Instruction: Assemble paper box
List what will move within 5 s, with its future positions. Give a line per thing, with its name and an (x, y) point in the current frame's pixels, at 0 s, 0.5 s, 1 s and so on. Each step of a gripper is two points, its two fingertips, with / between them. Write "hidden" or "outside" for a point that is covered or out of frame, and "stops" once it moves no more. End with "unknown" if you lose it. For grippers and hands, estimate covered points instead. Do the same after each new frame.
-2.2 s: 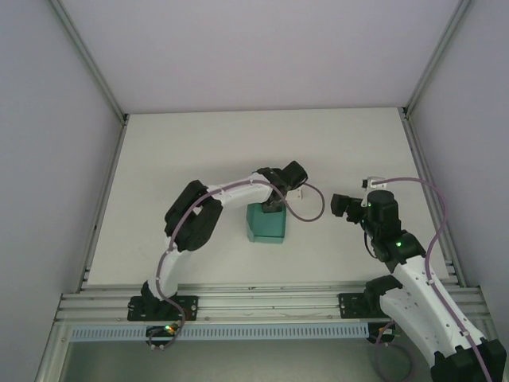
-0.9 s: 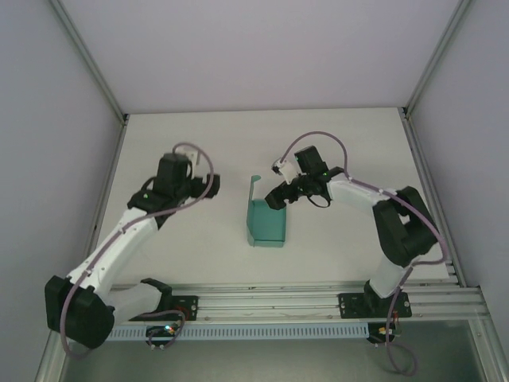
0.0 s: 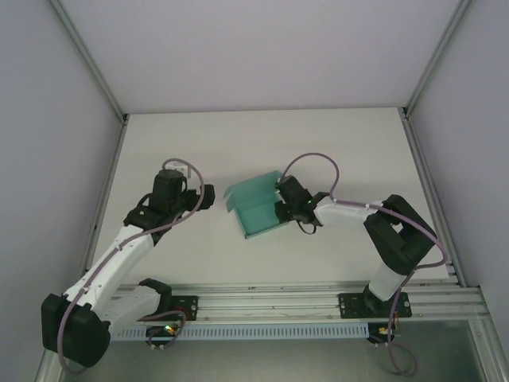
teal paper box: (258, 205) (257, 208) (257, 208) (257, 207) (257, 200) (260, 187) (262, 187) (263, 195) (262, 204) (261, 207) (260, 209)
robot's left gripper: (177, 189)/(206, 186) (184, 187)/(212, 187) (214, 201)/(233, 208) (226, 196)/(233, 199) (228, 186)/(228, 186) (238, 168)/(239, 168) (243, 163)/(243, 163) (247, 180)/(248, 180) (239, 187)/(265, 191) (224, 188)/(251, 188) (225, 201)/(245, 196)
robot's right gripper: (281, 208)/(285, 207) (281, 198)/(305, 194) (268, 182)/(281, 160) (271, 189)/(276, 174) (276, 176)/(276, 176) (279, 170)/(279, 170) (281, 165)/(281, 165) (287, 183)/(287, 183) (282, 194)/(283, 193) (277, 204)/(281, 203) (281, 216)/(289, 213)

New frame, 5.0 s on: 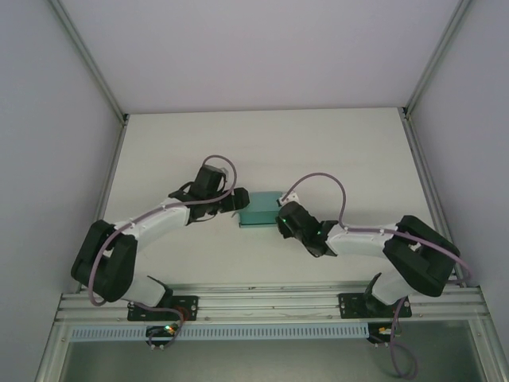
teal paper box: (260, 209) (262, 207) (261, 205) (259, 202) (260, 199) (271, 199) (281, 199) (281, 199) (280, 198) (272, 210) (269, 214)
robot's left gripper: (225, 201)/(245, 196) (235, 203)/(247, 199) (241, 199)/(244, 197) (237, 198)/(239, 197) (234, 197)/(239, 193) (236, 168)/(260, 181) (258, 191)/(270, 220) (260, 195)/(266, 211) (260, 196)/(263, 208) (256, 205)/(257, 217) (255, 210)/(256, 220)
robot's right gripper: (281, 216)/(288, 213) (287, 224)/(308, 215) (283, 201)/(307, 200) (267, 195)/(285, 199) (267, 190)/(272, 194) (281, 179)/(287, 185) (288, 189)/(294, 200) (289, 191)/(295, 203) (298, 178)/(310, 200) (309, 180)/(332, 174) (294, 197)/(307, 190)

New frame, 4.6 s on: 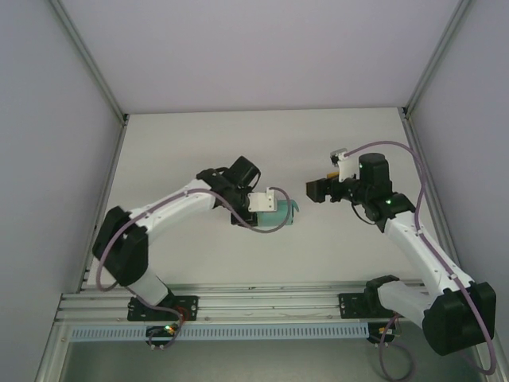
robot's left gripper: (255, 208)/(256, 219) (255, 210)/(256, 221) (256, 209)/(257, 220) (259, 205)/(261, 215) (259, 204)/(262, 215) (260, 203)/(263, 214) (260, 202)/(263, 214) (263, 191)/(270, 217) (237, 183)/(255, 202) (241, 196)/(249, 200) (247, 199)/(247, 200)
robot's right gripper: (307, 182)/(328, 175) (293, 201)/(305, 195) (293, 199)/(296, 198) (295, 192)/(295, 192) (295, 192)/(295, 192) (296, 190)/(296, 190) (296, 191)/(296, 191) (296, 193)/(296, 193) stops

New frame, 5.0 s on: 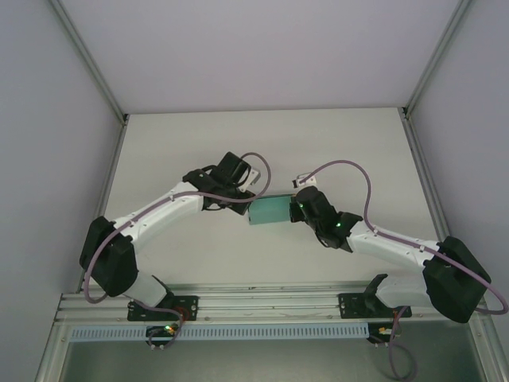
robot's left gripper: (247, 199)/(247, 200) (245, 199)/(245, 199) (248, 200)/(248, 200) (249, 200)/(249, 200) (249, 211)/(249, 211) (251, 207)/(251, 207) (251, 207)/(251, 207) (252, 208)/(252, 208) (239, 195)/(250, 195) (253, 200)/(257, 199) (256, 199)/(258, 199)
robot's right gripper: (296, 195)/(296, 195) (294, 198)/(294, 198) (296, 199)/(296, 199) (296, 199)/(296, 199) (296, 206)/(298, 206) (289, 208)/(309, 201) (286, 192)/(308, 187) (287, 203)/(304, 200) (287, 203)/(302, 201) (289, 203)/(304, 202) (301, 199)/(317, 200)

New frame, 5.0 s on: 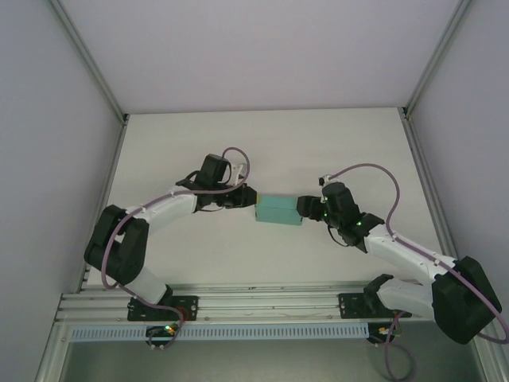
teal paper box: (279, 209) (279, 209) (279, 209) (278, 210) (278, 210) (278, 210) (279, 201) stops
robot's left gripper: (256, 199)/(258, 199) (257, 199)/(258, 198) (251, 197)/(260, 196) (240, 188)/(263, 188) (199, 187)/(225, 185) (179, 203)/(206, 198) (175, 204)/(203, 198) (176, 205)/(203, 199) (174, 205)/(202, 199) (133, 202)/(162, 193) (214, 179)/(239, 185)
robot's right gripper: (301, 199)/(317, 200) (302, 203)/(311, 204) (299, 201)/(314, 202) (286, 194)/(311, 188) (273, 213)/(286, 189) (278, 215)/(283, 197) (280, 199)/(281, 188) (282, 208)/(282, 183) (285, 213)/(295, 185) (343, 173)/(372, 171) (292, 156)/(314, 151)

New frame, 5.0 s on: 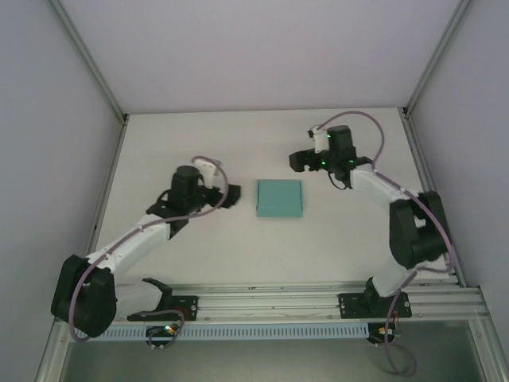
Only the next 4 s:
robot's left gripper: (212, 178)/(237, 184) (271, 215)/(289, 221) (274, 210)/(294, 215) (276, 207)/(290, 208) (277, 204)/(290, 204) (278, 204)/(293, 206) (275, 202)/(298, 209) (181, 163)/(212, 160) (144, 191)/(171, 185)
robot's right gripper: (293, 156)/(315, 150) (278, 175)/(295, 172) (279, 180)/(291, 179) (278, 178)/(285, 177) (278, 176)/(284, 175) (277, 172)/(290, 172) (277, 167)/(298, 165) (313, 144)/(339, 142) (343, 184)/(371, 186)

